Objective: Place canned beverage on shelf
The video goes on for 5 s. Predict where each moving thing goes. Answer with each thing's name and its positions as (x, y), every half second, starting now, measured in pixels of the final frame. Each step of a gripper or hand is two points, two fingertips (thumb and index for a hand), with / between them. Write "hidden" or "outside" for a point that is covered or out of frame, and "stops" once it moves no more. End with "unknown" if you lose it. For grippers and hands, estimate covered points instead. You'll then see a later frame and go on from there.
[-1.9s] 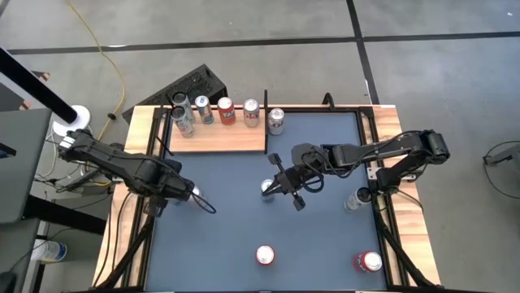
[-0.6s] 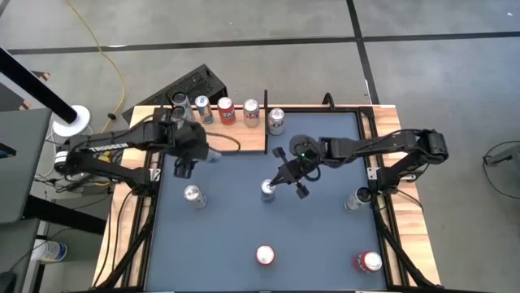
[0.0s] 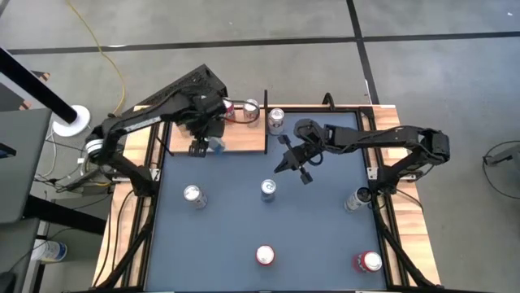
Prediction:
slim blue and silver can: (214, 143) (211, 135) (209, 131) (207, 133) stops
robot's left gripper: (209, 132)/(207, 144) (204, 122)/(202, 133) (205, 121)/(204, 132) (202, 126)/(201, 137) (201, 126)/(201, 138) (200, 119)/(199, 134) (195, 115)/(198, 132) (194, 116)/(201, 133) (175, 104)/(187, 119) (177, 111)/(182, 117) (179, 117)/(179, 117)
robot's right gripper: (275, 171)/(275, 171) (278, 163)/(278, 163) (276, 151)/(276, 151) (275, 151)/(275, 151) (275, 151)/(275, 151) (274, 151)/(274, 151) (269, 153)/(269, 153) (238, 148)/(238, 148) (210, 143)/(210, 143) (206, 139)/(206, 139) (205, 133)/(205, 133)

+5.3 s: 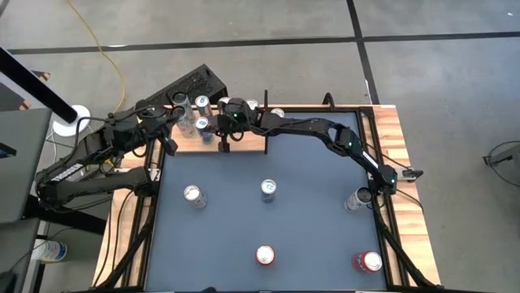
robot's left gripper: (179, 118)/(179, 118) (180, 120)/(180, 120) (179, 122)/(179, 122) (178, 123)/(178, 123) (178, 123)/(178, 123) (185, 130)/(185, 130) (203, 147)/(203, 147) (194, 150)/(194, 150) (190, 153)/(190, 153) (189, 150)/(189, 150) (194, 153)/(194, 153)
robot's right gripper: (204, 130)/(204, 130) (204, 126)/(204, 126) (202, 132)/(202, 132) (200, 128)/(200, 128) (201, 126)/(201, 126) (218, 135)/(218, 135) (277, 164)/(277, 164) (311, 195)/(311, 195) (290, 222)/(290, 222) (266, 240)/(263, 234) (261, 259)/(254, 242)

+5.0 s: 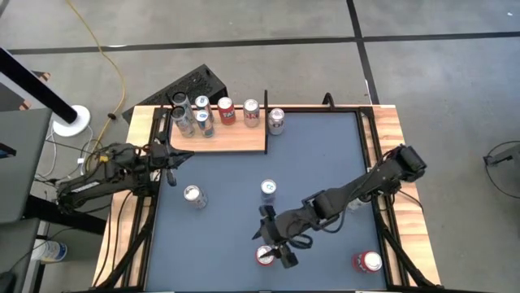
robot's left gripper: (194, 153)/(194, 153) (200, 156)/(200, 156) (202, 162)/(202, 162) (202, 157)/(203, 162) (201, 153)/(203, 164) stops
robot's right gripper: (261, 259)/(254, 242) (266, 263)/(258, 247) (265, 264)/(258, 248) (266, 259)/(259, 244) (268, 261)/(261, 246) (263, 264)/(256, 248) (263, 263)/(256, 246) (263, 260)/(257, 243) (255, 263)/(250, 245) (260, 270)/(255, 251) (261, 273)/(253, 245)

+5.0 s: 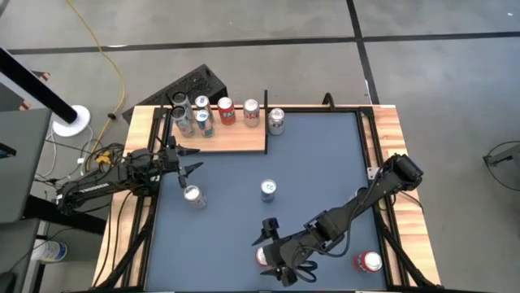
red soda can: (265, 255) (265, 255) (265, 255) (265, 255) (265, 255) (265, 255) (265, 255) (263, 251) (245, 201) (232, 163) (226, 141)
robot's right gripper: (261, 273)/(253, 245) (264, 267)/(259, 241) (266, 269)/(261, 243) (263, 271)/(258, 246) (264, 271)/(259, 246) (265, 270)/(261, 245) (265, 268)/(261, 246) (264, 262)/(261, 245) (243, 207)/(244, 190) (228, 148)/(231, 135) (219, 133)/(223, 121)

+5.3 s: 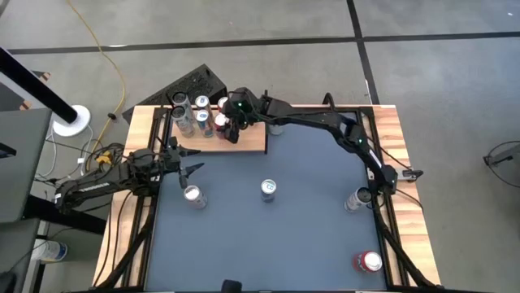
robot's right gripper: (219, 128)/(223, 117) (221, 128)/(226, 117) (221, 129)/(226, 118) (218, 129)/(224, 112) (220, 135)/(225, 117) (231, 135)/(231, 134) (231, 137)/(231, 137) (231, 130)/(231, 130) (231, 130)/(231, 130) (248, 136)/(248, 136) (282, 118)/(282, 118)

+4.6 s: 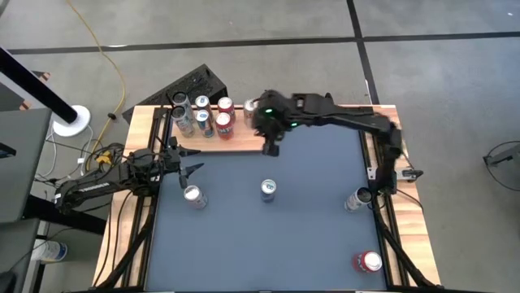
silver soda can: hidden (276, 121) (276, 121) (276, 121) (276, 121) (276, 121) (276, 121) (278, 110) (275, 99) (250, 115) (244, 127)
human hand: outside outside (326, 290)/(338, 280) (321, 283)/(333, 271) (316, 282)/(327, 269) (312, 283)/(320, 272) (307, 285)/(314, 275) outside outside outside outside
robot's right gripper: (257, 134)/(257, 134) (284, 116)/(284, 116) (277, 112)/(279, 109) (276, 111)/(282, 99) (270, 120)/(276, 106) (271, 123)/(277, 108) (272, 123)/(278, 111) (277, 118)/(283, 107) (272, 96)/(279, 83) (244, 119)/(251, 105) (239, 132)/(244, 120)

